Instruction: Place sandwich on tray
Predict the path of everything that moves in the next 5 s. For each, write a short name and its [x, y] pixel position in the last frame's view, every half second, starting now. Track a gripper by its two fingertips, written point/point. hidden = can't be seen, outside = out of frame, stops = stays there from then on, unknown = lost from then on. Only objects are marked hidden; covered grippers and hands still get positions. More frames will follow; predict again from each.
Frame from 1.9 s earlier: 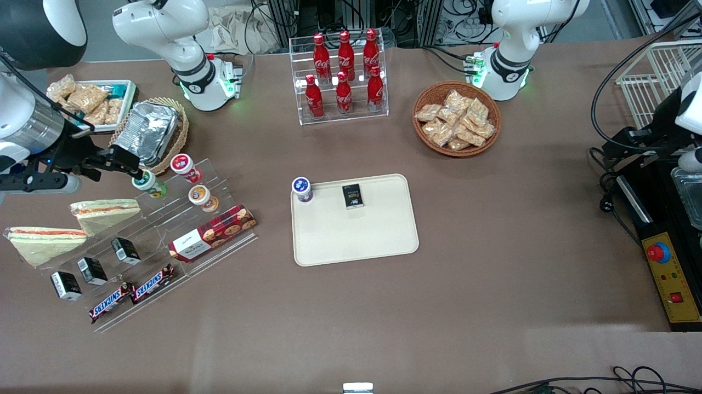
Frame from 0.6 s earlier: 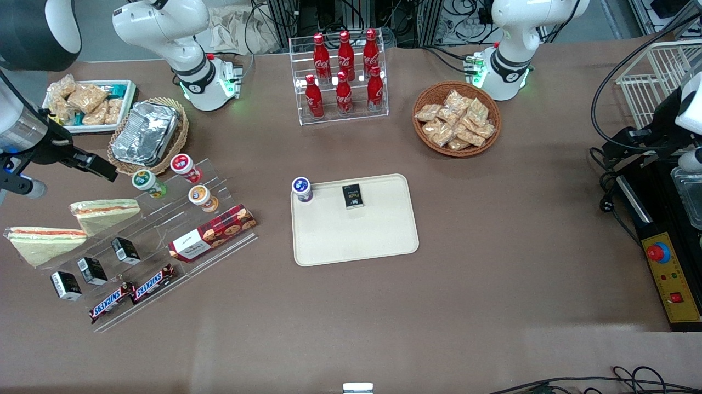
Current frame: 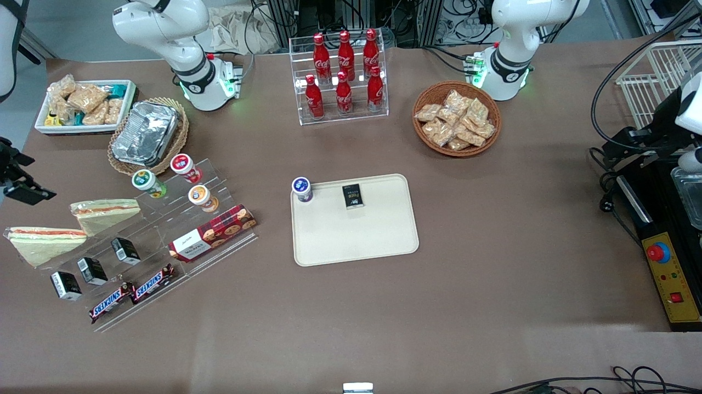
gripper: [33, 165]/[52, 196] [28, 183]/[31, 218] [32, 195]/[28, 227] [40, 206]/[32, 236] [42, 215]/[31, 245] [44, 217]/[33, 247] [43, 213]/[32, 243] [46, 213]/[35, 243] [48, 218]/[38, 248] [42, 221]/[31, 251] [38, 220]/[26, 251]

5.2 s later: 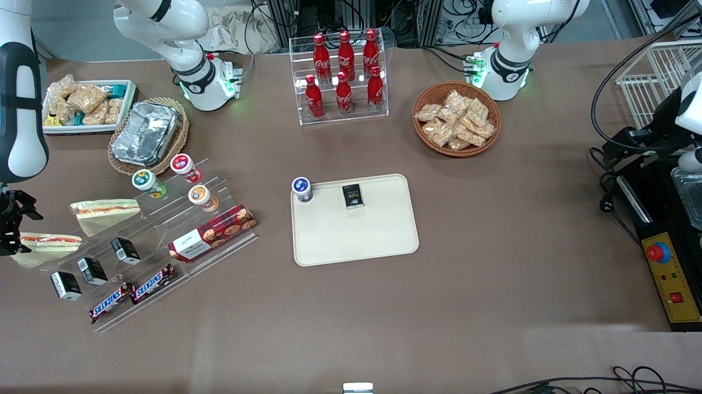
wrapped triangular sandwich: [42, 247] [43, 248] [46, 247] [37, 248] [23, 248] [66, 239] [130, 230] [188, 226] [248, 222] [296, 219] [328, 223]
gripper: [39, 221]/[27, 251] [45, 224]/[35, 254] [50, 231]/[42, 258] [42, 242]/[38, 254] [18, 244]/[15, 255] [69, 237]/[70, 246] [128, 229]/[132, 236] [196, 214]/[203, 218] [246, 206]/[253, 208] [303, 202]/[310, 202] [320, 205]/[327, 203]

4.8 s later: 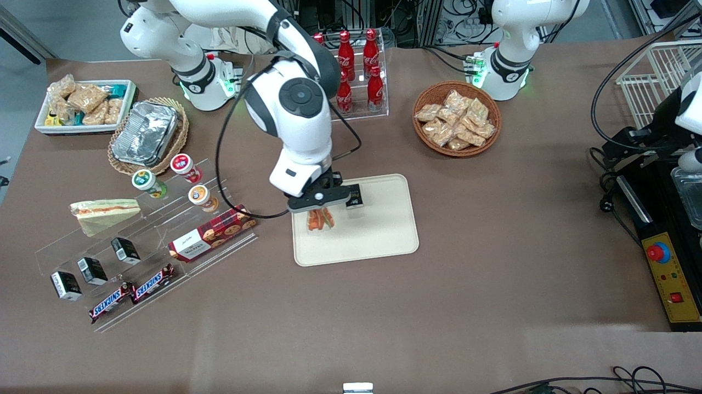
wrapped triangular sandwich: [319, 218] [346, 234] [357, 240] [358, 241] [357, 236] [357, 238] [357, 245] stops
gripper: [312, 202]/[319, 201] [336, 225]/[342, 222] [349, 239]/[353, 235] [354, 241]/[356, 236] [355, 235]/[356, 229] [357, 241]/[357, 236] [354, 252]/[356, 234] [353, 242]/[356, 213] [327, 229]/[337, 198] [259, 228]/[282, 201] [175, 232]/[207, 215]

